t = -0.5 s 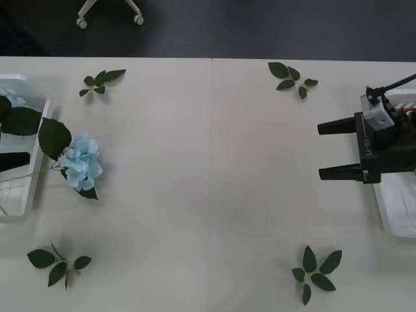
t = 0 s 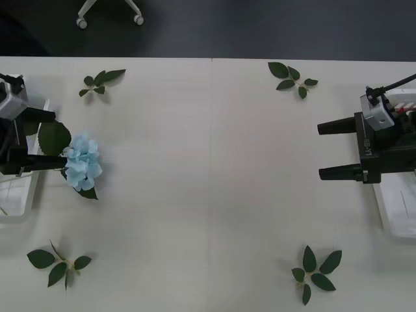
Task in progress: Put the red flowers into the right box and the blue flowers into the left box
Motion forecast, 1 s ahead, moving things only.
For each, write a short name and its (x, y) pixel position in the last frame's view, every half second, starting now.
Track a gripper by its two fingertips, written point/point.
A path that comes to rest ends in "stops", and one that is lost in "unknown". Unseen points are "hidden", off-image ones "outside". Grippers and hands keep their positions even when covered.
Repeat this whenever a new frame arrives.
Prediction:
robot's left gripper: (64, 159)/(54, 120) (80, 166)/(76, 126) (84, 158)/(80, 118)

